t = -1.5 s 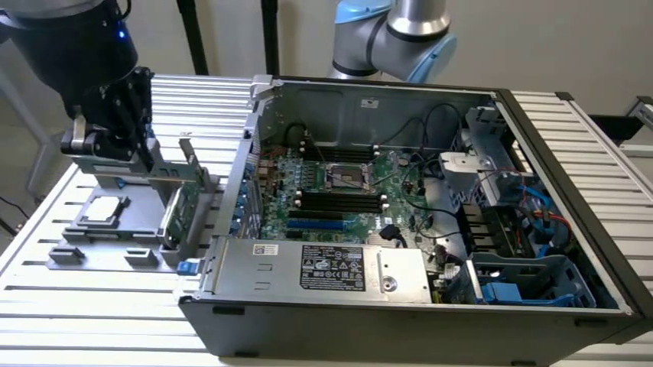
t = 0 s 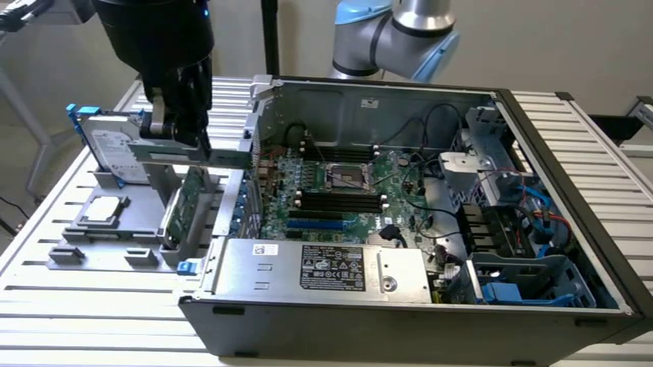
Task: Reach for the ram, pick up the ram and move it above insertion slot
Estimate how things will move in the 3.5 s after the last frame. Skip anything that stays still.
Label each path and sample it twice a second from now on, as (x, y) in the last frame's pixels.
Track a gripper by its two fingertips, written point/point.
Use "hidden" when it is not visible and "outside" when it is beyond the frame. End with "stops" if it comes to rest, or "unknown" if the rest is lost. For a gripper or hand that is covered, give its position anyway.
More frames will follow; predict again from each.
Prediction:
green RAM stick: (191, 155) (212, 155) (233, 155) (254, 155) (274, 154) (291, 152) (307, 149) (319, 147)
gripper: (210, 156)/(209, 158) (231, 155)/(231, 158) (252, 155)/(252, 157) (272, 155)/(272, 157) (293, 154)/(293, 156) (309, 152)/(309, 154) (322, 150)/(322, 152) (335, 147)/(335, 149)

